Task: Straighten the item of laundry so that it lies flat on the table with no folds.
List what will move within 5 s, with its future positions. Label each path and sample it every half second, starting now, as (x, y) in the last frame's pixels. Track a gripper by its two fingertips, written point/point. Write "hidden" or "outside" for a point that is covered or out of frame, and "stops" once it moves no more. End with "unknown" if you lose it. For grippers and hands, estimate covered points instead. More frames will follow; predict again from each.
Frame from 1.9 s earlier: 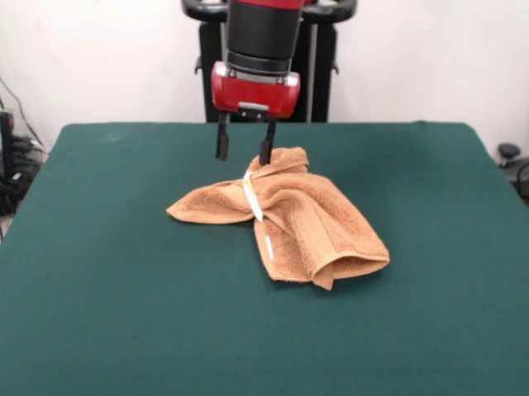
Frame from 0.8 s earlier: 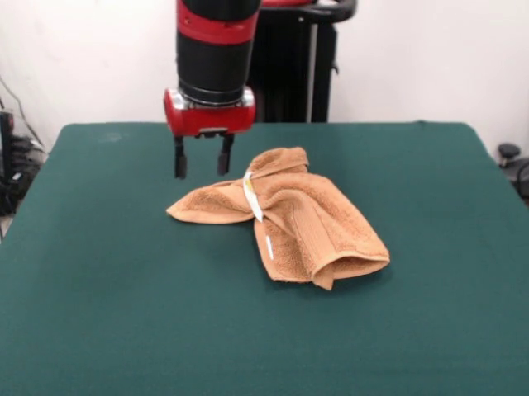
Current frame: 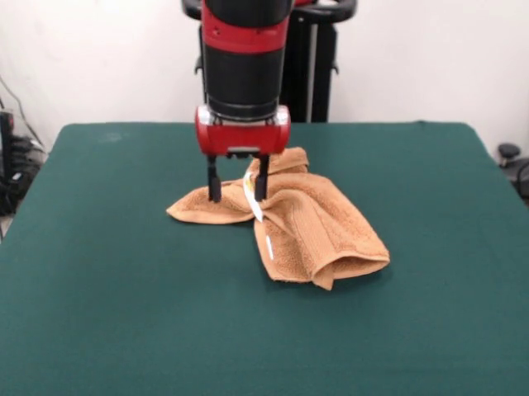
gripper: (256, 200)/(223, 200) (270, 220)/(238, 219) (276, 209)/(247, 212) (272, 206)/(243, 207) (268, 204)/(239, 205) (271, 202)/(242, 202) (278, 198)/(249, 196) (268, 182)/(240, 178) (254, 174)/(227, 169) (237, 176)/(209, 169) (224, 181)/(196, 174)

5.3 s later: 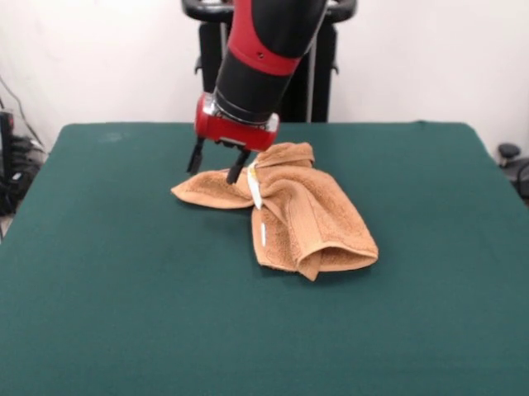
orange towel: (289, 210) (289, 210) (290, 210) (291, 210) (292, 210) (293, 210) (296, 210) (305, 209) (318, 207) stops
gripper: (227, 181)/(199, 174) (238, 183)/(211, 177) (252, 185)/(225, 178) (263, 185)/(236, 177) (265, 187)/(238, 180) (266, 191)/(240, 184) (270, 194)/(243, 187) (282, 190)/(255, 185) (303, 184)/(276, 180) (308, 179)/(282, 174) (305, 172)/(279, 168)

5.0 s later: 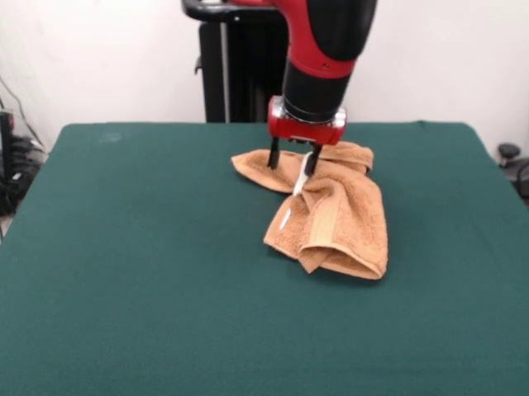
gripper: (305, 172)/(279, 168) (292, 174)/(266, 169) (304, 183)/(277, 180) (315, 184)/(287, 181) (312, 182)/(300, 181) (310, 182)/(310, 182) (305, 178)/(305, 178) (327, 148)/(327, 148) (305, 159)/(277, 149) (287, 169)/(259, 159) (302, 180)/(274, 171)

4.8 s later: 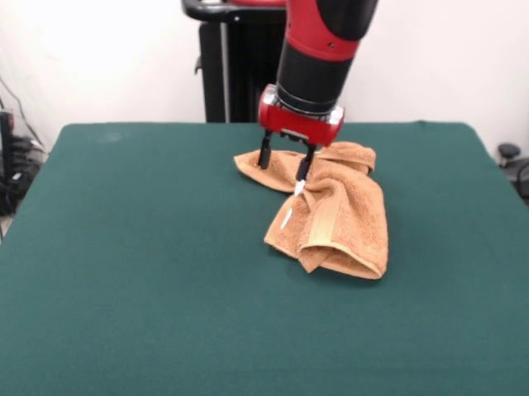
gripper: (296, 178)/(268, 168) (309, 184)/(281, 176) (315, 182)/(288, 174) (322, 169)/(296, 161) (318, 169)/(295, 156) (311, 170)/(289, 155) (301, 169)/(279, 153) (295, 178)/(274, 163) (289, 181)/(268, 166) (287, 181)/(266, 166) (290, 188)/(269, 173)

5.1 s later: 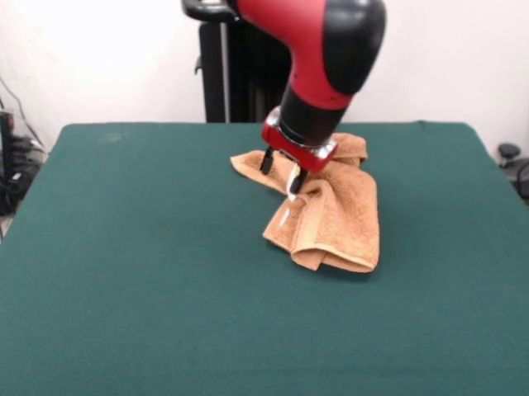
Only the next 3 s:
orange towel: (317, 202) (317, 203) (321, 203) (324, 202) (326, 201) stops
gripper: (289, 190)/(268, 175) (293, 195)/(272, 181) (299, 196)/(277, 183) (302, 190)/(302, 190) (304, 190)/(304, 190) (311, 157)/(311, 157) (331, 100)/(331, 100)

